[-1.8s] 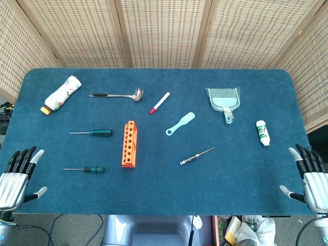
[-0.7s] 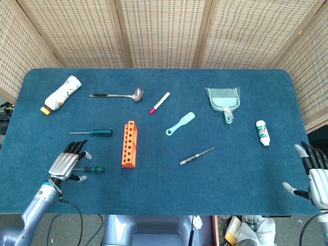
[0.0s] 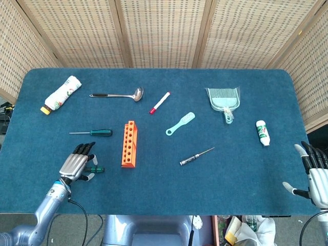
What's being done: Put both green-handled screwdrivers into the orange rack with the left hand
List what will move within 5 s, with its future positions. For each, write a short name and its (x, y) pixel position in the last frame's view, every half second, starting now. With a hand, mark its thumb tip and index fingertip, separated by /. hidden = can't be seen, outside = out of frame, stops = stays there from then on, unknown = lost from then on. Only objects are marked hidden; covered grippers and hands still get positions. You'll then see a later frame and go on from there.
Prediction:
small green-handled screwdriver: (84, 169) (85, 170) (84, 163) (93, 150) (117, 145) (126, 145) (131, 147) (132, 148) (132, 151) (130, 154) (127, 156)
left robot hand: (94, 174)/(96, 164) (96, 174)/(97, 166) (95, 167)/(97, 159) (95, 152)/(96, 143) (118, 150)/(120, 139) (127, 150)/(129, 140) (132, 151)/(134, 141) (133, 152)/(135, 142) (133, 155)/(135, 145) (131, 158)/(133, 149) (129, 162)/(131, 148)

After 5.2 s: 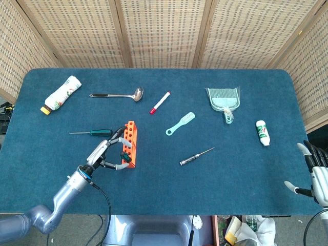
large green-handled screwdriver: (91, 133) (91, 133) (91, 133) (91, 133) (91, 132) (91, 125) (98, 114) (116, 122) (124, 125) (124, 124) (126, 126)
left robot hand: (128, 165)/(131, 147) (112, 153)/(112, 123) (102, 143)/(103, 120) (104, 139)/(105, 124) (105, 136)/(106, 128) (102, 128)/(103, 118) (99, 118)/(99, 107) (114, 126)/(115, 113) (123, 127)/(125, 115) (123, 126)/(125, 114) (126, 128)/(128, 117)

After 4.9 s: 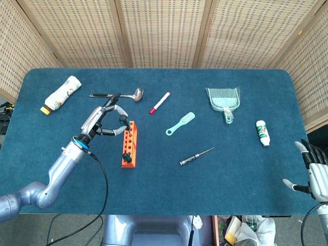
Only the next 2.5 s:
left robot hand: (126, 127)/(127, 116) (130, 133)/(131, 122) (131, 133)/(132, 123) (129, 134)/(130, 124) (122, 138)/(118, 101) (70, 163)/(63, 126)

